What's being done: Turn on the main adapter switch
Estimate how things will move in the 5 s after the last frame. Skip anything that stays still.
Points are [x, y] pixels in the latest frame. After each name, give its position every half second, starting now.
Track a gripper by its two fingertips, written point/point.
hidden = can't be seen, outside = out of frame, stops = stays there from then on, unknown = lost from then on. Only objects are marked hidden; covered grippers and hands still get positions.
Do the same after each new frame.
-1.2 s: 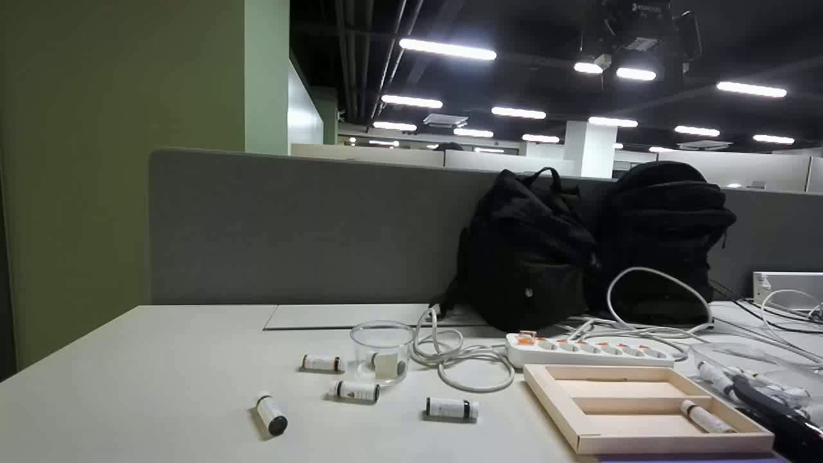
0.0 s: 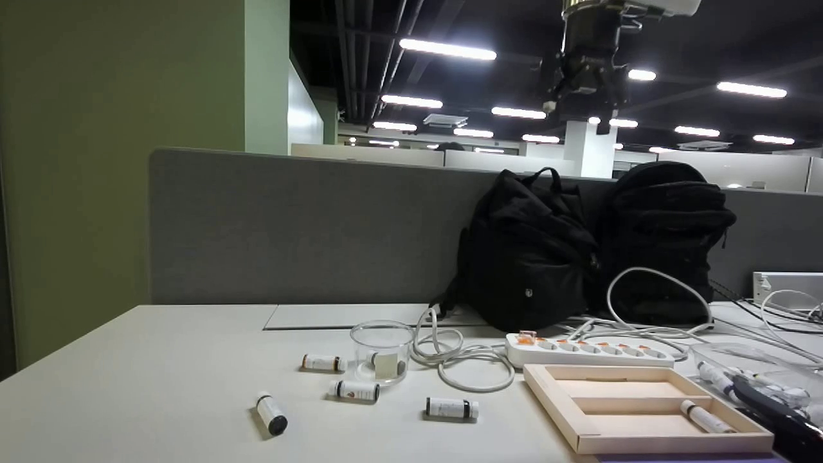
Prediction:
black robot gripper: [548, 112]/[603, 131] [524, 177]/[563, 188] [501, 242]/[522, 246] [503, 259]/[513, 259] [503, 262]/[513, 263] [505, 273]/[515, 275] [514, 298]/[525, 299] [520, 321]/[531, 322] [518, 337]/[527, 339] stops

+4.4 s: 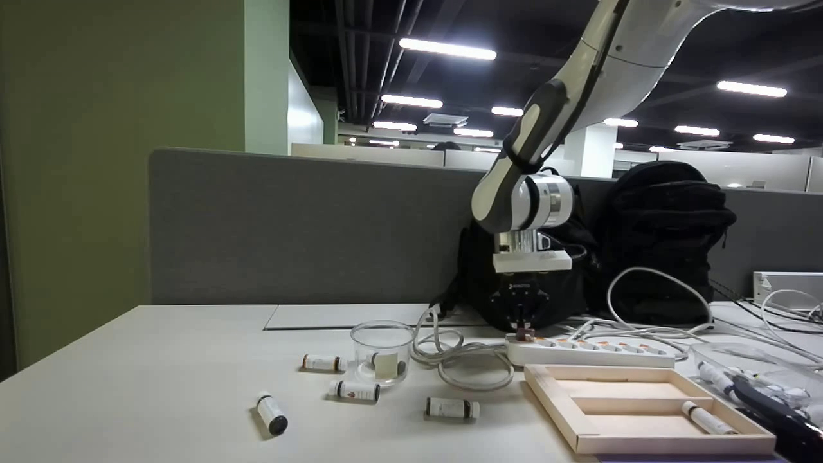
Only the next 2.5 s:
black robot gripper: [517, 338]/[526, 340] [523, 337]/[532, 339] [529, 335]/[538, 339] [532, 330]/[540, 336] [521, 277]/[539, 284] [511, 234]/[536, 240]

